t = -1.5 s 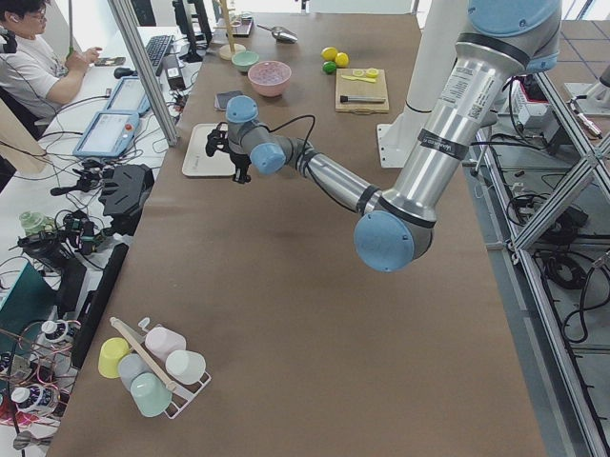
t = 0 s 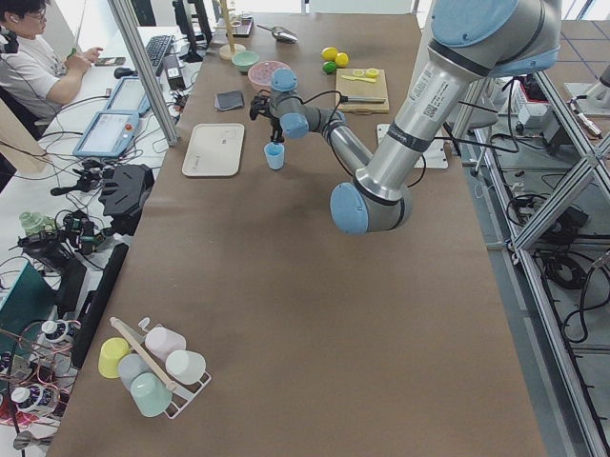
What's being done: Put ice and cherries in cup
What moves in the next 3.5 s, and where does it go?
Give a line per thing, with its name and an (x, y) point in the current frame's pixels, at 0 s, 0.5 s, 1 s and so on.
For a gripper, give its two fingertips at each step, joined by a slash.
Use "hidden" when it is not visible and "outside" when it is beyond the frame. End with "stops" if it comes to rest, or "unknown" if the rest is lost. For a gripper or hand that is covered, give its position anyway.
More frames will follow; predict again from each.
robot's left gripper: (276, 145)/(277, 140) (273, 149)/(277, 136) (249, 178)/(257, 158) (247, 232)/(256, 207) (258, 276)/(267, 247) (245, 285)/(253, 255) (240, 286)/(248, 256) (248, 293)/(255, 263)

